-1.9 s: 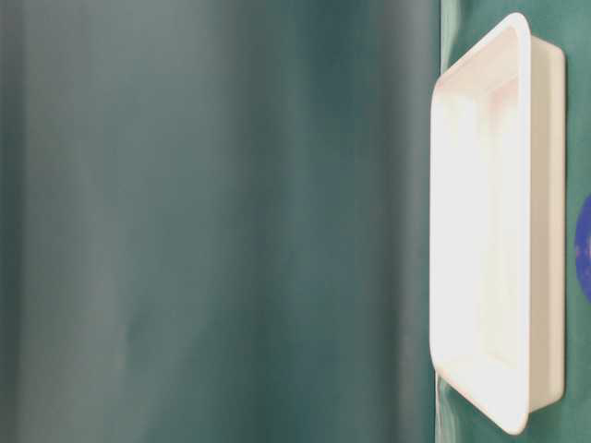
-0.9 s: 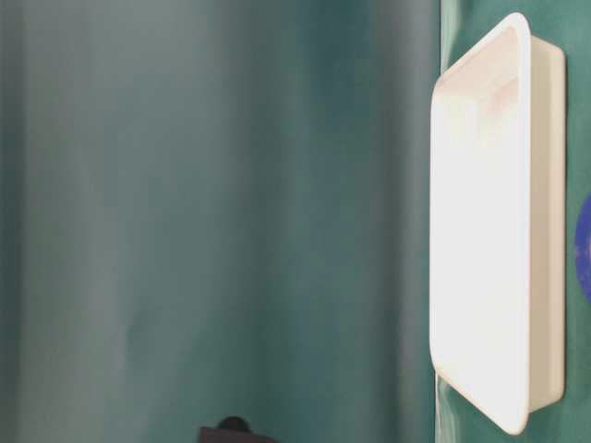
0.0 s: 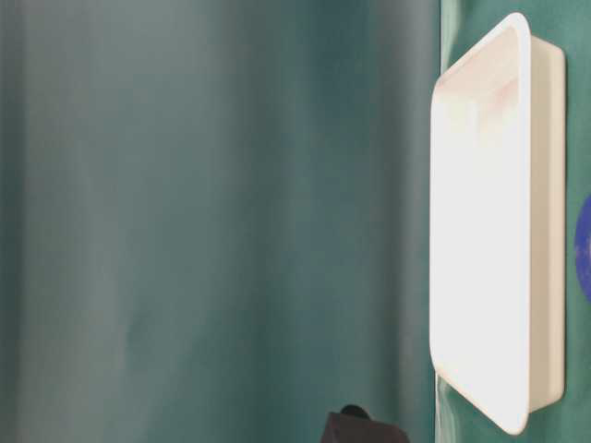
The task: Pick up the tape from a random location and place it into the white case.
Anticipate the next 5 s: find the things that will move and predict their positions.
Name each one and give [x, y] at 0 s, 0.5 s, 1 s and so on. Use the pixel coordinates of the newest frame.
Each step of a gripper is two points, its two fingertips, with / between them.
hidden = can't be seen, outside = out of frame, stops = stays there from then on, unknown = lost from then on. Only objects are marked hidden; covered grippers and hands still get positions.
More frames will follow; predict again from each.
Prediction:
red tape roll: hidden hidden hidden hidden hidden hidden hidden [196, 440] [212, 437] [218, 429] [246, 320]

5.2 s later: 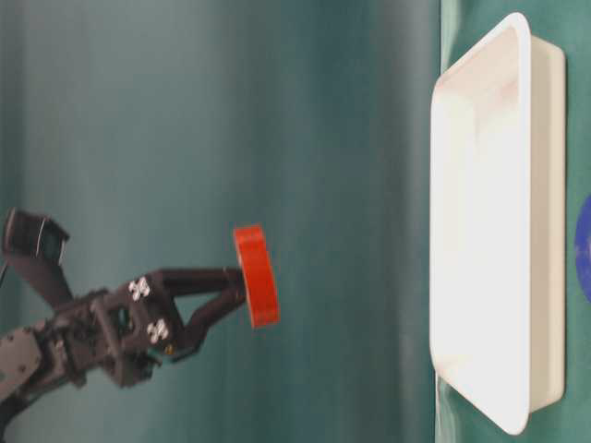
red tape roll: [257, 276] [280, 236] [367, 232] [434, 227] [477, 226] [501, 229] stops
left gripper: [266, 279]/[262, 276] [289, 238]/[286, 236] [376, 235]/[372, 232] [445, 230]/[439, 226] [487, 228]/[480, 225] [485, 229]/[475, 227] [488, 226]/[471, 224] [393, 232]/[382, 230] [316, 248]/[309, 244] [276, 261]/[269, 255] [282, 268]/[268, 250]

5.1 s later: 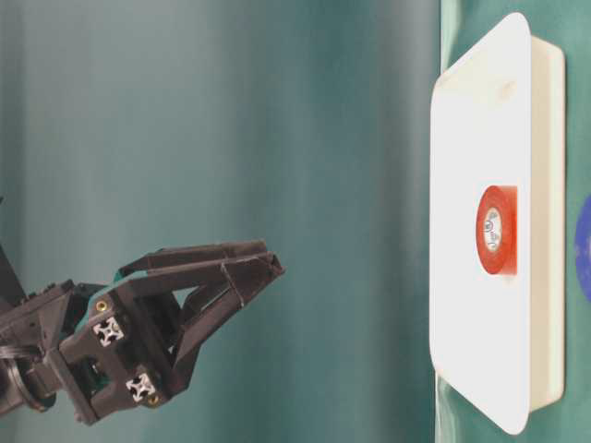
left gripper: [284, 269]/[269, 249] [232, 353]/[223, 322] outside outside outside outside outside outside outside outside outside
right gripper: outside outside outside outside outside outside outside outside outside [206, 71]/[203, 162] [203, 197]/[202, 258]

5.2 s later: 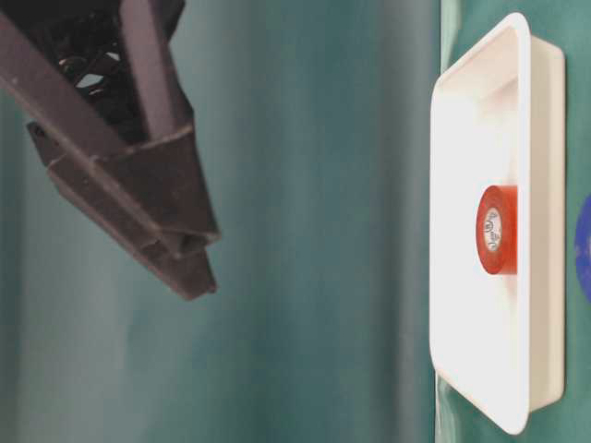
right gripper: [201, 244]/[202, 293] [317, 258]/[295, 302] [442, 205]/[393, 255] [482, 194]/[421, 247] [522, 184]/[449, 240] [561, 174]/[477, 233] outside outside outside outside outside

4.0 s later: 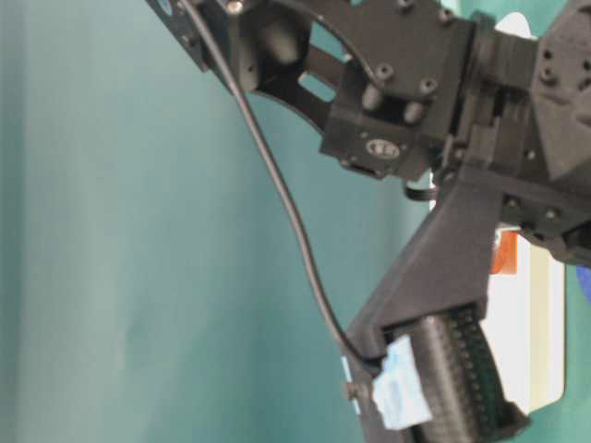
black tape roll: hidden hidden hidden hidden hidden [484, 215] [365, 209] [332, 205] [331, 204] [330, 205] [319, 216]
right gripper: outside outside outside outside outside [538, 201]/[501, 220] [405, 197]/[377, 214] [368, 193]/[342, 210] [368, 193]/[342, 209] [366, 195]/[340, 211] [349, 216]/[329, 223]

